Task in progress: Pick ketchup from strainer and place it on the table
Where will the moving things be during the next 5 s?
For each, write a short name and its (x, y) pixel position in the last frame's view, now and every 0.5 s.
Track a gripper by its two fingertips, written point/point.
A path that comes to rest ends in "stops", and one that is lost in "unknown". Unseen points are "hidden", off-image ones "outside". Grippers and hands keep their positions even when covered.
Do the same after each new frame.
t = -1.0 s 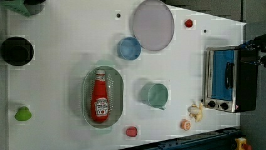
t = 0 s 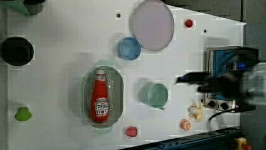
red ketchup bottle: (100, 98) (100, 98) (100, 98) (100, 98) (98, 96) (99, 98) (108, 98) (135, 82) (162, 76) (189, 71) (189, 74)
robot gripper: (175, 80)/(197, 89) (122, 109)/(143, 113) (98, 114)/(117, 116) (89, 111)/(108, 112) (90, 103)/(105, 105) (92, 103)/(105, 104) (101, 104)/(114, 105) (128, 88)/(144, 90) (156, 79)/(170, 83) (185, 73)/(196, 78) (185, 75)/(195, 80)

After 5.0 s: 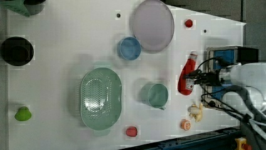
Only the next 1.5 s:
red ketchup bottle: (187, 75) (175, 77) (171, 77) (171, 77)
robot gripper: (184, 76)/(194, 80) (173, 77)/(184, 83) (196, 66)/(208, 76) (222, 54)/(234, 70)

